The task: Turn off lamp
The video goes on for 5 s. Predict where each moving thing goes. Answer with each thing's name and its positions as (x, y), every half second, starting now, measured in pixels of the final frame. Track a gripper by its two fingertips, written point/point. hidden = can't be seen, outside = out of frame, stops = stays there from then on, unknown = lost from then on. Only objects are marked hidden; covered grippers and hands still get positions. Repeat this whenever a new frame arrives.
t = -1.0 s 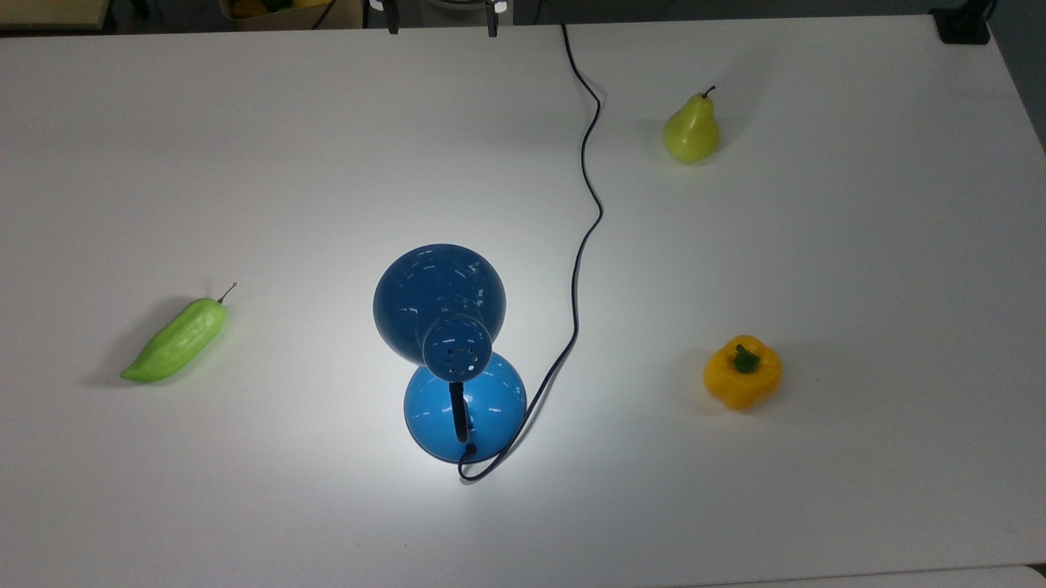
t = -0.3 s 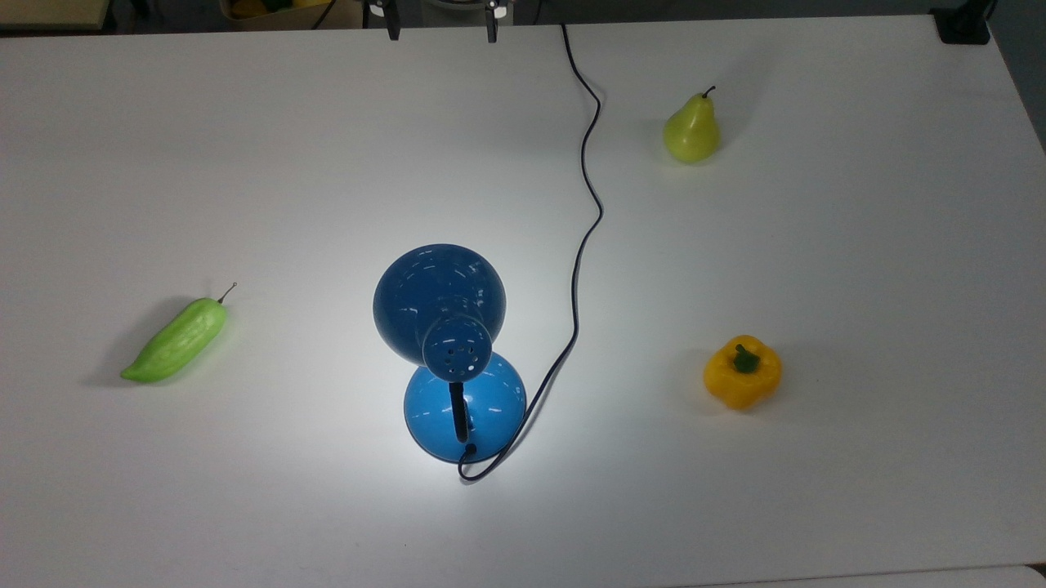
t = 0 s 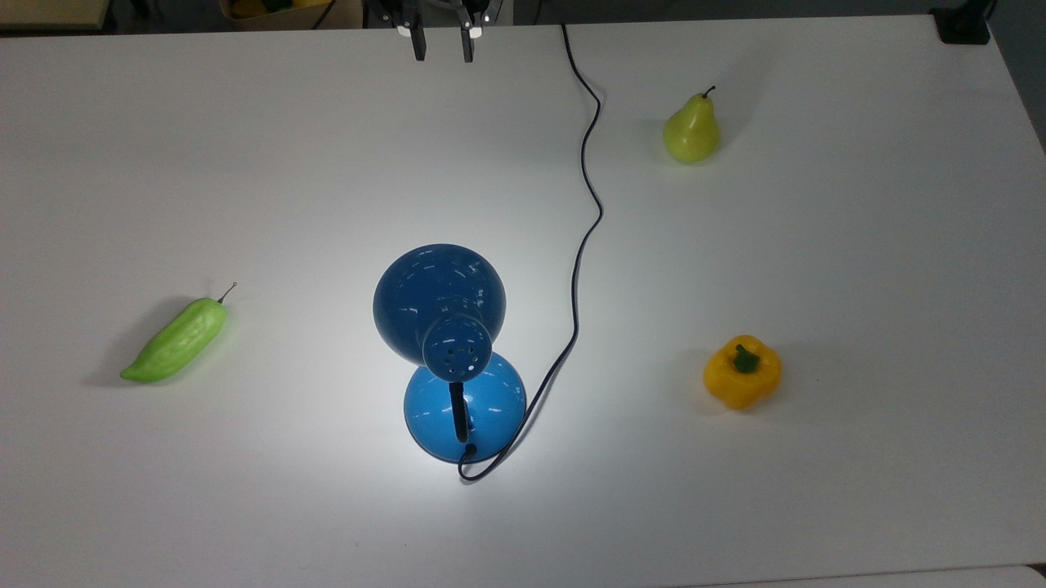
black two-finger gripper: (420, 59)/(469, 60) (443, 72)/(452, 72) (447, 99)/(455, 99) (436, 184)/(445, 184) (436, 249)/(445, 249) (438, 294)/(447, 294) (440, 325)/(448, 325) (446, 338)/(454, 338) (452, 345)/(460, 345) (453, 353)/(461, 353) (453, 356)/(461, 356)

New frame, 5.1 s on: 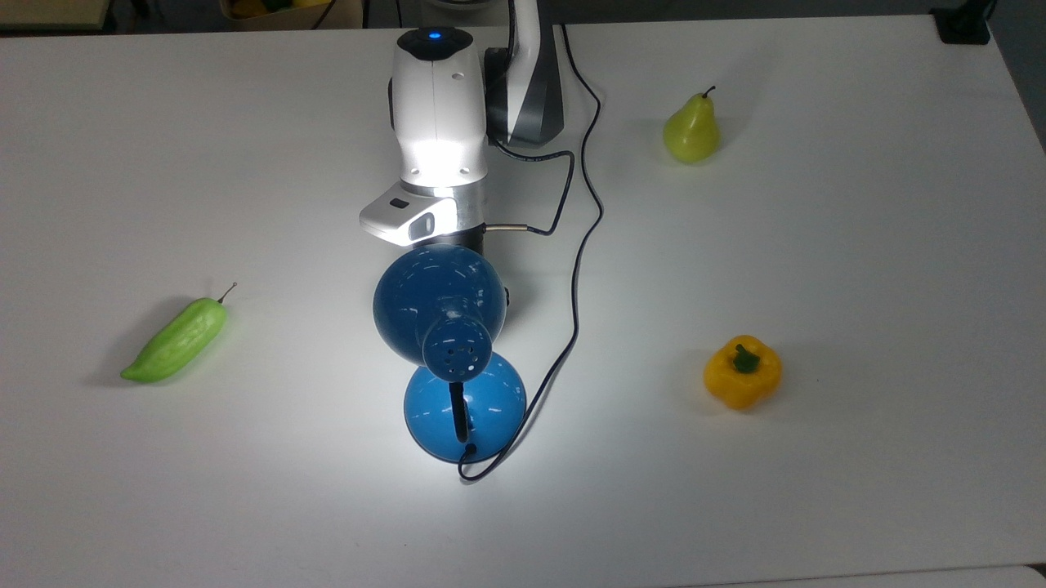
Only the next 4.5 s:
black two-finger gripper: (453, 356)/(461, 356) (453, 356)/(461, 356) (454, 356)/(463, 356) (454, 356)/(463, 356) (456, 357)/(464, 357) (452, 339)/(460, 339) (442, 266)/(462, 266) (392, 129)/(476, 128) (386, 10)/(486, 11) (391, 16)/(494, 15)

